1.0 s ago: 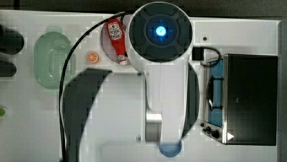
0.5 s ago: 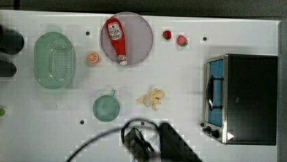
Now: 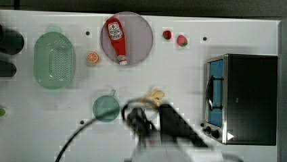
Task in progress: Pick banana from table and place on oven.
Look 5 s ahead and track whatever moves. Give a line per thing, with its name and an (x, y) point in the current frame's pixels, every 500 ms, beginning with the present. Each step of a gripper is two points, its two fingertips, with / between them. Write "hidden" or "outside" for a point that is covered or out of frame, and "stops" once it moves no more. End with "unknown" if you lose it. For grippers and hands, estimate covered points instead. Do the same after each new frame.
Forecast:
peeled toy banana: (152, 99) (152, 99) (152, 99) (152, 99) (152, 99) (152, 99) (151, 93) (154, 95) (178, 95) (231, 105) hidden
gripper: (165, 143)/(141, 116) (161, 116)/(146, 97) (158, 104)/(145, 88) (161, 102)/(150, 86) (155, 103)/(147, 93) (154, 102)/(151, 97) (154, 92)/(150, 86) (160, 101)/(154, 93) (183, 102)/(177, 92) (243, 111)/(238, 103) (265, 110)/(258, 103)

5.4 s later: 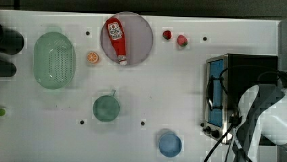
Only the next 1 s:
gripper: (268, 113)/(256, 105) (269, 111)/(246, 96) (264, 101)/(238, 87)

